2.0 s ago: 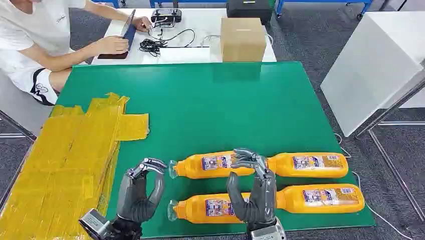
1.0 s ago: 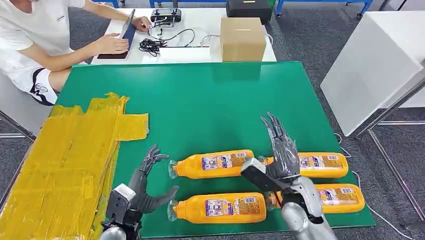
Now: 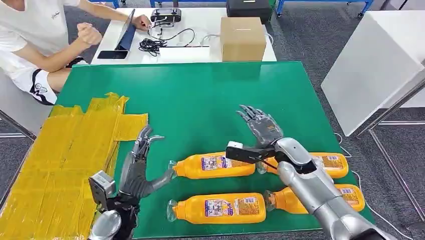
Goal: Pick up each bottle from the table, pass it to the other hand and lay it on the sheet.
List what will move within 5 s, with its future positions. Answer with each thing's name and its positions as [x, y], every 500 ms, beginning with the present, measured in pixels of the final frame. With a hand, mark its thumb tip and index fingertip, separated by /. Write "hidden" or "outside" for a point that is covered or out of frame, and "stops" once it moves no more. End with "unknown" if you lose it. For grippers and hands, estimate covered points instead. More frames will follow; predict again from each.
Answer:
orange detergent bottle: [214, 164] [211, 169] [209, 175] [209, 174] [209, 173] [209, 173] [208, 167] [207, 161] [209, 158] [213, 148] [214, 137]
left robot hand: [172, 170]/[164, 137] [169, 166]/[159, 131] [167, 168]/[157, 132] [162, 170]/[151, 139] [157, 172]/[146, 144] [158, 171]/[147, 143] [159, 170]/[148, 141] [160, 168]/[150, 139] [162, 167]/[152, 139] [166, 168]/[156, 139] [172, 171]/[163, 141]
right robot hand: [238, 149]/[236, 111] [227, 156]/[223, 119] [215, 165]/[207, 126] [205, 177]/[194, 135] [199, 186]/[187, 143] [209, 183]/[200, 144] [215, 181]/[211, 144] [221, 176]/[217, 141] [226, 172]/[222, 138] [229, 165]/[227, 137] [231, 162]/[235, 132]
human hand on the left: [87, 26]/[92, 26] [53, 4]/[57, 4] outside outside [12, 1]/[8, 0] [11, 1]/[7, 0] [14, 2]/[10, 0] [22, 2]/[14, 0] [24, 3]/[15, 0] [23, 4]/[14, 2] [19, 6]/[9, 3]

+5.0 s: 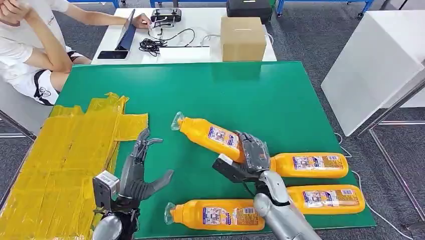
orange detergent bottle: [214, 137] [228, 129] [225, 132] [205, 138] [185, 144] [169, 149] [167, 151] [157, 144] [136, 123] [119, 108] [114, 117]
left robot hand: [172, 171]/[163, 141] [177, 167]/[168, 133] [183, 165]/[176, 128] [188, 168]/[180, 129] [193, 170]/[184, 129] [192, 172]/[190, 129] [191, 171]/[186, 129] [182, 160]/[169, 123] [162, 135]/[136, 104] [143, 116]/[112, 90] [128, 126]/[120, 100]
right robot hand: [231, 162]/[235, 132] [228, 158]/[246, 130] [219, 162]/[242, 133] [206, 167]/[222, 133] [193, 172]/[203, 133] [183, 181]/[188, 139] [179, 183]/[182, 139] [181, 183]/[186, 135] [187, 180]/[203, 129] [194, 177]/[220, 122] [202, 169]/[232, 114]

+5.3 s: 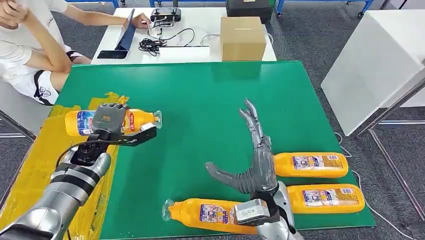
orange detergent bottle: [112, 123] [120, 127] [129, 132] [129, 137] [128, 141] [128, 138] [129, 137] [129, 131] [133, 99] [136, 66] [138, 47]
orange detergent bottle: [214, 215] [214, 215] [214, 215] [214, 215] [214, 215] [214, 215] [214, 215] [215, 212] [215, 201] [216, 189] [214, 180]
left robot hand: [120, 133]/[124, 105] [125, 135]/[128, 109] [130, 137]/[133, 113] [138, 135]/[130, 103] [144, 132]/[126, 92] [141, 134]/[120, 90] [141, 138]/[121, 95] [142, 146]/[123, 103] [145, 147]/[125, 105] [147, 148]/[127, 107] [151, 148]/[130, 107]
right robot hand: [207, 164]/[240, 109] [205, 163]/[238, 108] [204, 161]/[235, 107] [203, 167]/[229, 114] [201, 183]/[216, 130] [199, 220]/[190, 171] [211, 228]/[201, 180] [227, 223]/[222, 178] [234, 210]/[227, 170] [240, 197]/[232, 162] [242, 186]/[232, 155]
human hand on the left: [18, 6]/[8, 2] [16, 4]/[7, 1] [14, 3]/[6, 0] [13, 2]/[5, 0] [16, 2]/[9, 0] [27, 1]/[23, 0] outside [104, 107]/[95, 123] [91, 68]/[86, 75] [78, 30]/[78, 28] [48, 5]/[47, 0]

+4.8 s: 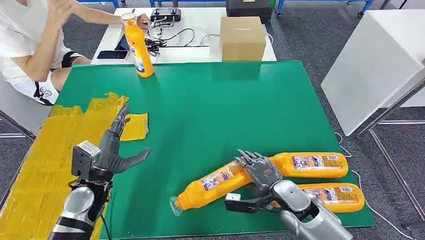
orange detergent bottle: [216, 182] [211, 176] [212, 179] [212, 180] [211, 182] [208, 176] [203, 166] [220, 140] [234, 135] [215, 137] [196, 139]
left robot hand: [149, 149]/[128, 109] [153, 147]/[133, 105] [153, 145]/[133, 103] [154, 144]/[135, 102] [156, 142]/[137, 101] [157, 145]/[139, 104] [159, 150]/[142, 108] [161, 156]/[144, 114] [164, 160]/[152, 117] [169, 165]/[158, 122] [174, 171]/[165, 127]
right robot hand: [244, 189]/[235, 158] [239, 182]/[228, 150] [236, 182]/[223, 149] [234, 185]/[218, 154] [233, 187]/[213, 160] [229, 186]/[212, 157] [224, 182]/[214, 149] [224, 164]/[239, 129] [230, 158]/[253, 125] [214, 162]/[233, 126] [198, 165]/[214, 126]
human hand on the left: [70, 7]/[73, 0] [15, 1]/[8, 0] [23, 6]/[21, 2] [21, 7]/[18, 4] [19, 8]/[15, 6] [15, 8]/[9, 8] [9, 9]/[1, 11] [11, 13]/[1, 13] [11, 12]/[2, 12] [12, 11]/[2, 10] [13, 10]/[3, 8]

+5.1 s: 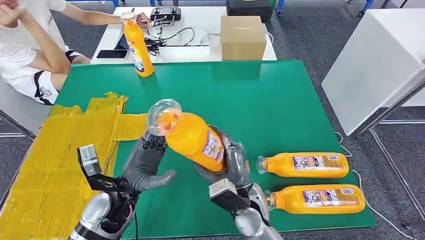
orange detergent bottle: [192, 139] [167, 144] [150, 147] [143, 146] [121, 131] [117, 122] [122, 131] [118, 148] [116, 141] [117, 144] [117, 145]
left robot hand: [175, 172]/[166, 128] [176, 170]/[172, 118] [173, 166]/[172, 118] [165, 158]/[163, 131] [148, 136]/[135, 114] [135, 130]/[129, 103] [131, 143]/[136, 114] [127, 156]/[133, 132] [129, 149]/[130, 123] [141, 148]/[127, 115] [154, 154]/[128, 111]
right robot hand: [195, 166]/[210, 126] [177, 173]/[186, 131] [164, 177]/[169, 134] [159, 176]/[163, 135] [172, 172]/[193, 125] [200, 165]/[240, 112] [219, 159]/[264, 109] [232, 153]/[274, 109] [231, 152]/[274, 109] [233, 154]/[275, 112] [251, 160]/[277, 118]

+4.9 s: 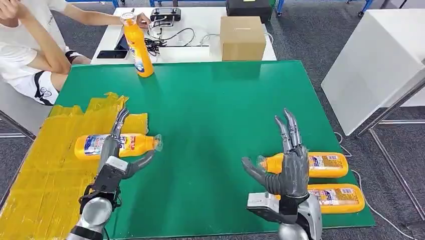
orange detergent bottle: [117, 145] [117, 145] [109, 113] [100, 82] [112, 64] [127, 60] stops
orange detergent bottle: [305, 165] [305, 165] [305, 165] [305, 165] [305, 165] [303, 162] [296, 154] [288, 144] [280, 111] [255, 107] [222, 115]
left robot hand: [154, 152]/[128, 111] [154, 162]/[129, 113] [156, 163]/[132, 114] [158, 165]/[134, 114] [161, 164]/[137, 113] [163, 163]/[140, 112] [166, 164]/[144, 112] [170, 166]/[150, 113] [184, 170]/[169, 115] [193, 167]/[182, 111] [195, 164]/[185, 108]
right robot hand: [243, 159]/[276, 117] [282, 165]/[285, 124] [297, 169]/[301, 130] [313, 172]/[316, 136] [320, 176]/[320, 144] [319, 176]/[315, 147] [310, 171]/[309, 143] [298, 162]/[303, 135] [277, 135]/[300, 108] [246, 132]/[272, 108] [220, 142]/[240, 114]
human hand on the left: [12, 6]/[3, 3] [13, 5]/[3, 2] [53, 33]/[52, 36] [94, 61]/[101, 69] [111, 68]/[119, 78] [78, 44]/[79, 49] [12, 6]/[3, 4] [11, 11]/[2, 13] [8, 10]/[1, 11] [8, 13]/[1, 15] [8, 13]/[1, 15]

